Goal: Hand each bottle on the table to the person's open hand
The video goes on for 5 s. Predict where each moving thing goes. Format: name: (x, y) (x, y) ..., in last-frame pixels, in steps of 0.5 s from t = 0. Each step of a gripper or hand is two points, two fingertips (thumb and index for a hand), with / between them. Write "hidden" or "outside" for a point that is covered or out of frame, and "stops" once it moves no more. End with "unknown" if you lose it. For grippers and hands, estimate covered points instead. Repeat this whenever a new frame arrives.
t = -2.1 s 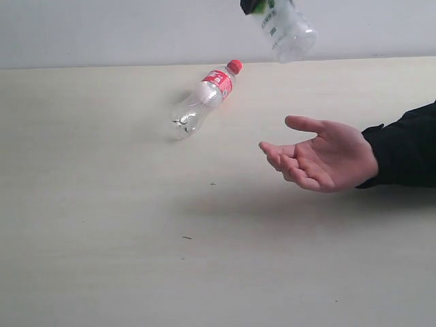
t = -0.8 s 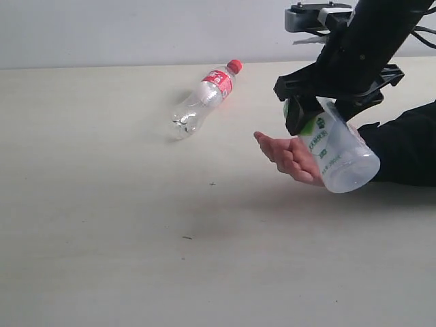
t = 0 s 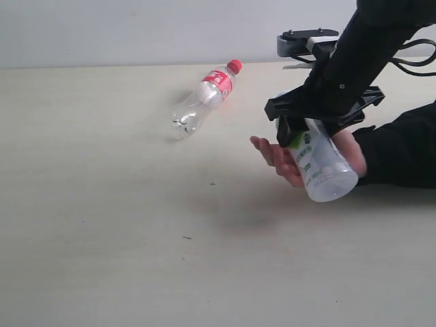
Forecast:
white bottle with green label: (314, 151) (311, 152) (309, 152) (307, 151) (336, 114) (357, 95) hidden hidden hidden hidden hidden
person's hand: (294, 111)/(252, 139) (296, 112)/(251, 142) (300, 106)/(255, 136) (305, 99)/(259, 129) (325, 59)/(293, 83) (339, 39)/(317, 62) outside outside outside outside outside
robot's right gripper: (280, 146)/(318, 139) (278, 148)/(319, 141) (277, 141)/(321, 134) (283, 107)/(329, 100) (337, 58)/(337, 58) outside outside outside outside outside outside

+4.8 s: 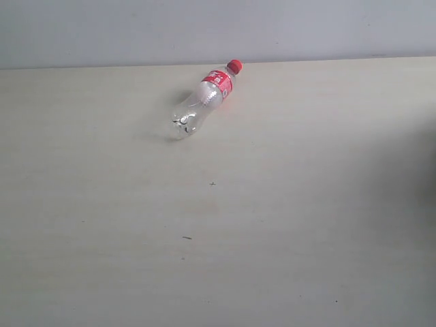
person's hand: outside outside outside (328, 16)/(280, 32) (280, 80)/(235, 114) (280, 85)/(240, 116) stops
robot's left gripper: outside outside outside outside outside outside outside outside outside (14, 21)/(15, 21) (160, 41)/(162, 42)

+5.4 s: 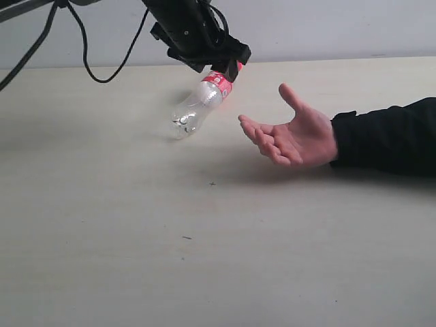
clear cola bottle with red label: (204, 101) (204, 101) (204, 101) (204, 101) (198, 87) (183, 63) (143, 94) (123, 122) (182, 137) (241, 152) (292, 131)
person's hand: (282, 86)/(240, 117) (282, 86)/(240, 117) (282, 87)/(240, 118) (282, 87)/(240, 118) (281, 88)/(240, 118) (279, 91)/(240, 119) (279, 94)/(241, 118) stops
robot's left gripper: (203, 69)/(234, 78) (195, 72)/(231, 83) (196, 84)/(229, 96) (190, 102)/(222, 114) (185, 99)/(206, 110) (170, 69)/(197, 77) (148, 77)/(178, 86) (101, 143)/(137, 148) (158, 143)/(195, 136) (241, 171)/(284, 164) (274, 174)/(316, 169)

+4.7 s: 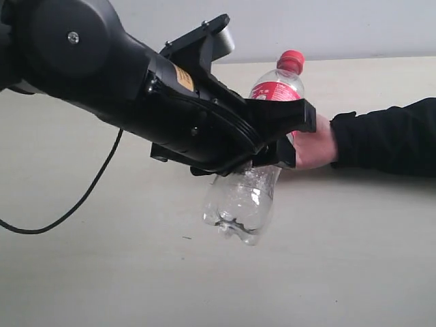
clear cola bottle with red label: (258, 151) (314, 117) (314, 104) (304, 90) (280, 86) (275, 109) (293, 128) (298, 127) (296, 131) (297, 130) (300, 131)
person's hand: (279, 95)/(241, 118) (281, 97)/(242, 120) (282, 98)/(242, 122) (283, 100)/(243, 123) (286, 105)/(243, 124) (288, 108)/(244, 126) (289, 107)/(246, 126) stops
robot's left gripper: (253, 170)/(297, 164) (309, 138)/(352, 124) (314, 102)/(355, 90) (308, 126)/(347, 110) (223, 96)/(260, 95) (261, 124)/(299, 109) (290, 139)/(324, 123) (295, 153)/(327, 138) (287, 145)/(318, 132) (291, 149)/(323, 137) (295, 149)/(327, 136)

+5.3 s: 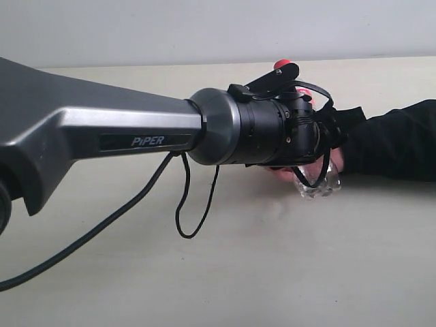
clear cola bottle with red label: (302, 131) (301, 132) (300, 131) (299, 131) (299, 132) (296, 132) (290, 133) hidden hidden hidden hidden
robot's left gripper: (292, 150)/(332, 135) (290, 150)/(334, 134) (286, 142)/(333, 127) (275, 85)/(312, 80) (217, 59)/(217, 59) outside outside outside outside outside outside

